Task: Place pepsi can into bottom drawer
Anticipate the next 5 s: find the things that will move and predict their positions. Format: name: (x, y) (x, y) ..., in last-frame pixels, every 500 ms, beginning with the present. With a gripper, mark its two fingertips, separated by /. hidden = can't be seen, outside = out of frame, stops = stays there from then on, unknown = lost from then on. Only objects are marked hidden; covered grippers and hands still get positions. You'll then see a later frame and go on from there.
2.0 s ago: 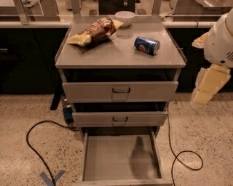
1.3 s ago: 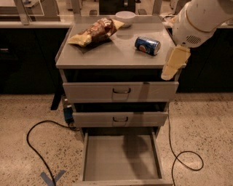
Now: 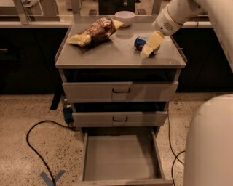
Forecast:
blue pepsi can: (147, 45) (147, 45) (147, 45) (147, 45) (147, 45) (147, 45) (145, 47) (142, 50) (143, 50) (142, 51) (139, 56)
robot gripper: (143, 56)/(153, 25) (141, 54)/(152, 25) (139, 53)/(150, 24) (135, 54)/(148, 30) (134, 57)/(148, 35) (133, 58)/(148, 38) (134, 56)/(143, 42) (134, 55)/(141, 45) (135, 54)/(141, 45) (134, 55)/(140, 46) (132, 60)/(137, 50)

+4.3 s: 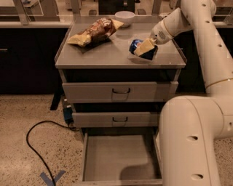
blue pepsi can: (143, 49) (140, 54) (137, 59) (139, 60) (146, 62) (145, 78) (139, 98) (139, 103) (138, 118) (134, 128) (131, 129)
robot gripper: (135, 53)/(141, 44) (133, 58)/(138, 49) (130, 64)/(135, 53) (131, 65)/(137, 54) (137, 66)/(142, 55) (135, 82)/(141, 71) (130, 102)/(136, 92) (130, 107)/(135, 97) (129, 122)/(134, 112) (124, 131)/(129, 122) (122, 131)/(127, 123)

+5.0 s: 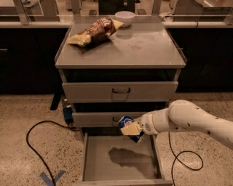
blue pepsi can: (131, 129) (131, 140) (133, 154) (130, 158) (129, 159) (127, 161) (125, 163) (122, 165) (119, 166) (117, 163) (116, 161)
robot gripper: (122, 131)/(127, 123) (122, 142)/(127, 134) (125, 157)/(129, 148) (121, 160)/(126, 152) (120, 160)/(125, 153) (119, 159)/(122, 156) (118, 159)/(121, 161) (115, 161)/(118, 164) (114, 161)/(116, 164) (113, 157)/(114, 161) (113, 155)/(113, 159)

